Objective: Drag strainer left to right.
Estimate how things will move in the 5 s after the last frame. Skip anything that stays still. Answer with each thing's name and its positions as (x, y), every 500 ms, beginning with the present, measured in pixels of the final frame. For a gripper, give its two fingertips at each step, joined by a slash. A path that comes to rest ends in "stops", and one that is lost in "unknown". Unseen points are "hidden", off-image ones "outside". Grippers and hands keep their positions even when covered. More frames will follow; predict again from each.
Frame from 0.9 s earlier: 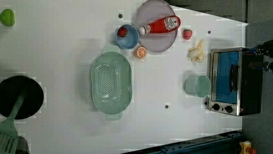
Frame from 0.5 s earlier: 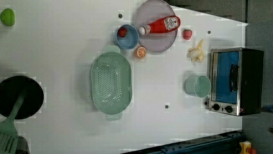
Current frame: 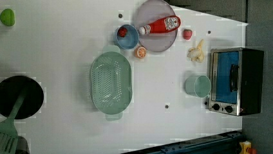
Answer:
green oval strainer: (111, 83) (111, 83) (111, 83) (112, 83) (114, 84) (118, 84) (132, 83) (148, 83) (163, 83) (174, 82) (182, 82)
black robot gripper: outside outside outside (124, 73)/(132, 94) (122, 74)/(127, 94) (123, 75)/(126, 94) (138, 74)/(139, 92) (153, 74)/(153, 92) (166, 75)/(166, 93) (176, 74)/(177, 91) (185, 74)/(185, 91)

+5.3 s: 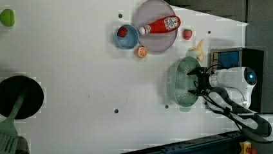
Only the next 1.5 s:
black robot gripper: (187, 74)/(188, 91) (194, 74)/(201, 91) (238, 70)/(245, 90) (256, 78)/(266, 97)

